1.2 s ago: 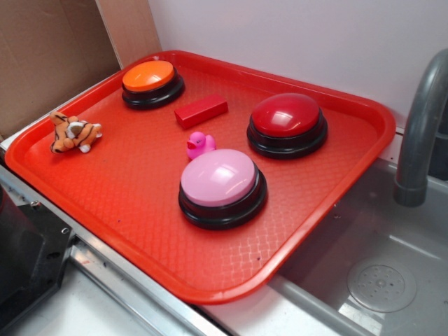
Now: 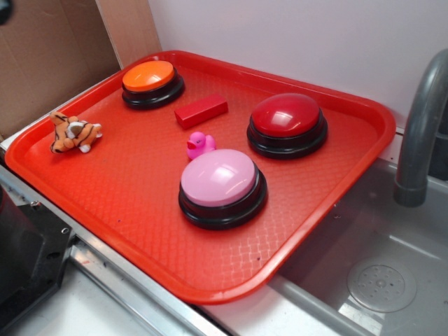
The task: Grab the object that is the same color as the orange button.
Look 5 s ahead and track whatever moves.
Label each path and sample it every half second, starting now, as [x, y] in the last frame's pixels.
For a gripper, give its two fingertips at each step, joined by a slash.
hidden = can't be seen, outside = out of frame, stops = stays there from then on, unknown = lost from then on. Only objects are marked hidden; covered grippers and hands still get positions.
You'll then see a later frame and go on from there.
orange plush tiger: [74, 134] [74, 134] [74, 134] [74, 134] [71, 133] [68, 132] [66, 132] [71, 128] [87, 118] hidden hidden
robot's right gripper: outside/[13, 24] [65, 17]/[86, 40] [59, 44]/[65, 69] [45, 80]/[46, 105] [65, 114]/[64, 144] [57, 126]/[58, 154] [54, 131]/[60, 154] [59, 137]/[66, 149] [80, 88]/[90, 96] outside outside

